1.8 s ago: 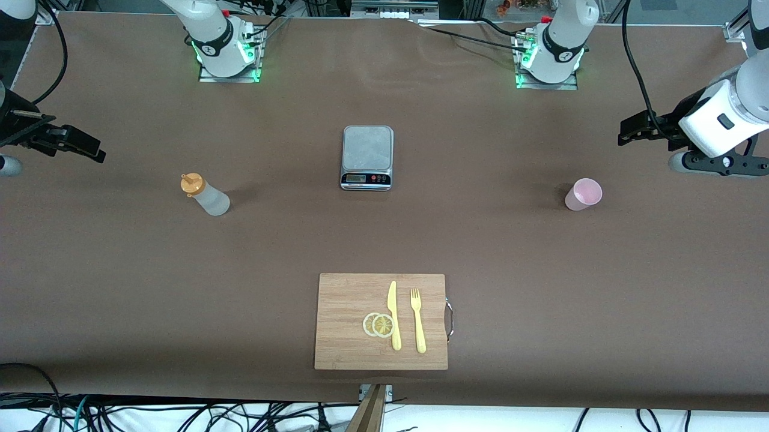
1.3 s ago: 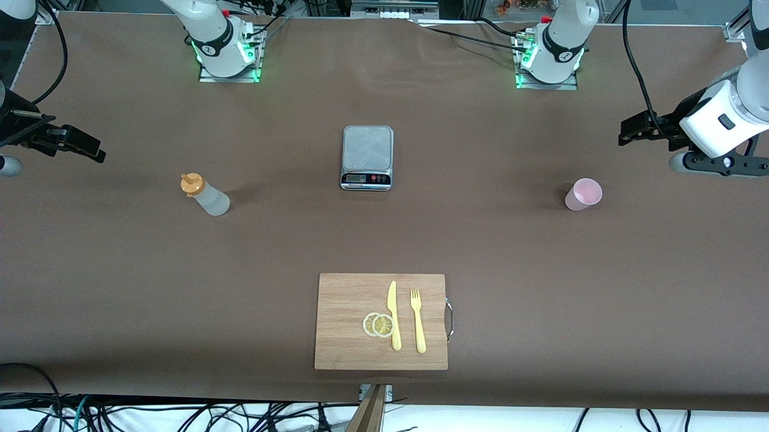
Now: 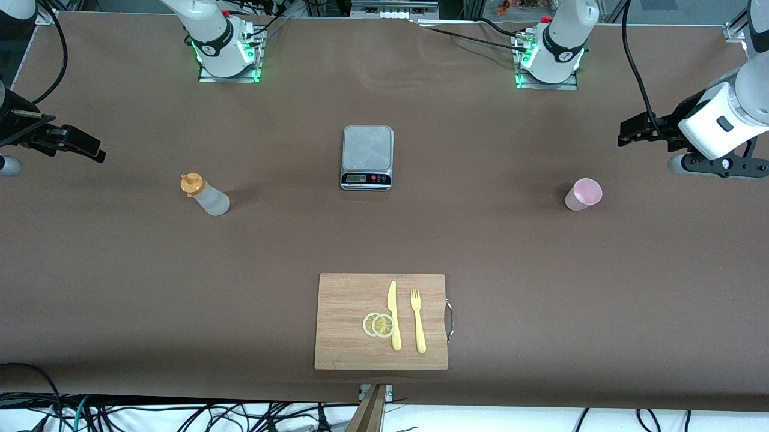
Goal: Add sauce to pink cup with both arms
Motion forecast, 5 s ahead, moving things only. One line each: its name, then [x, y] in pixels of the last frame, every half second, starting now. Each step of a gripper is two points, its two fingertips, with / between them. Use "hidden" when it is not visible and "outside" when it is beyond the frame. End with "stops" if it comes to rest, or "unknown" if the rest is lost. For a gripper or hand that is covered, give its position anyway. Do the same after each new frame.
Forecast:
pink cup: [583, 194] [583, 194] [583, 194] [583, 194] [583, 194] [583, 194] [583, 194] [583, 194] [583, 194] [584, 196] [566, 206]
robot's left gripper: [621, 141]/[667, 146] [620, 141]/[666, 146] [621, 144]/[667, 148] [632, 163]/[676, 165] [625, 202]/[665, 205] [611, 214]/[645, 218] [595, 206]/[627, 211] [588, 198]/[618, 204] [588, 195]/[613, 200] [598, 197]/[600, 198] [583, 207]/[584, 207]

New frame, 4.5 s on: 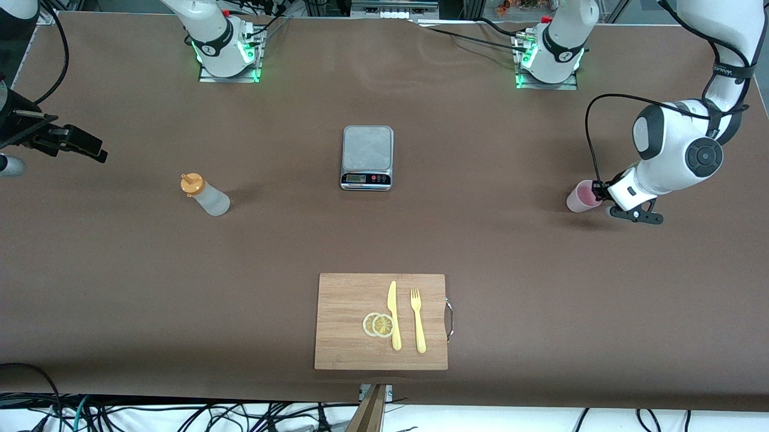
pink cup: [584, 196] [565, 206] [478, 184] [422, 169] hidden hidden hidden [367, 143] stops
robot's left gripper: [597, 198]/[599, 198] [578, 207]/[580, 208] [484, 187]/[485, 187] [415, 158]/[416, 159] [389, 151]/[390, 152] [379, 143]/[380, 144] [371, 142]/[385, 145] [392, 147]/[429, 151] [524, 177]/[565, 175] [620, 167]/[663, 168] [640, 159]/[685, 162]
robot's right gripper: [58, 153]/[103, 158] [58, 153]/[103, 158] [59, 153]/[103, 158] [59, 153]/[103, 158] [61, 154]/[106, 159] [82, 167]/[126, 162] [111, 189]/[138, 162] [137, 198]/[144, 163] [169, 205]/[167, 171] [194, 209]/[192, 178] [211, 209]/[208, 178]

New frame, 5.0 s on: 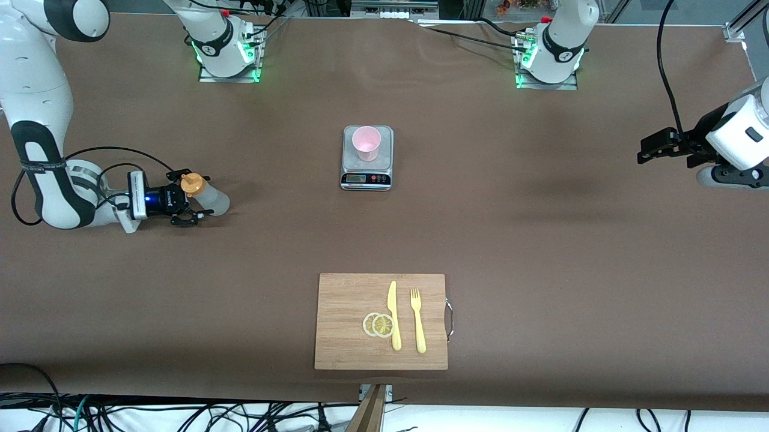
sauce bottle with orange cap: [207, 196] [208, 196] [218, 199] [235, 203] [260, 197] [297, 174] [303, 158] [309, 149] [309, 144] [310, 143] [308, 153]
robot's right gripper: [213, 209]/[209, 178] [222, 209]/[217, 178] [230, 201]/[227, 189] [242, 208]/[238, 196] [266, 198]/[263, 188] [293, 179]/[291, 168] [299, 163]/[298, 153] [304, 157]/[304, 146] [304, 151]/[304, 140] [305, 151]/[305, 140] [305, 159]/[304, 148]

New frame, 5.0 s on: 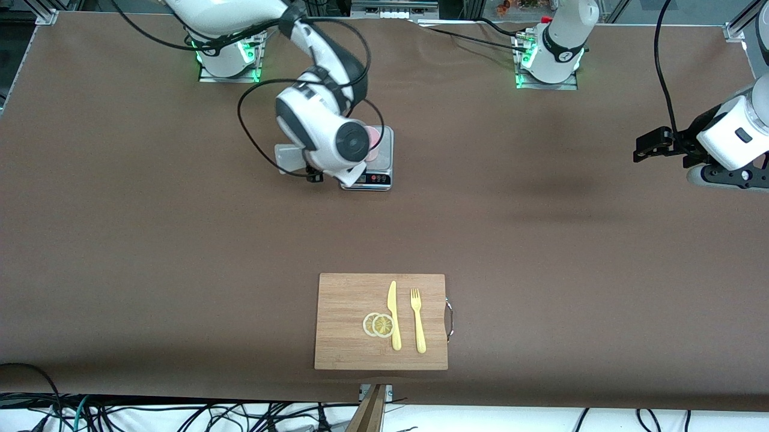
sauce bottle with orange cap: [308, 154] [295, 178] [259, 202] [230, 209] [221, 203] stops
robot's right gripper: [305, 161]/[304, 150] [299, 187]/[297, 176] [267, 210]/[264, 199] [249, 209]/[246, 199] [240, 203]/[237, 193] [242, 203]/[239, 192] [225, 212]/[216, 183] [194, 211]/[184, 180] [145, 213]/[144, 177] [117, 217]/[135, 183] [110, 206]/[144, 185]

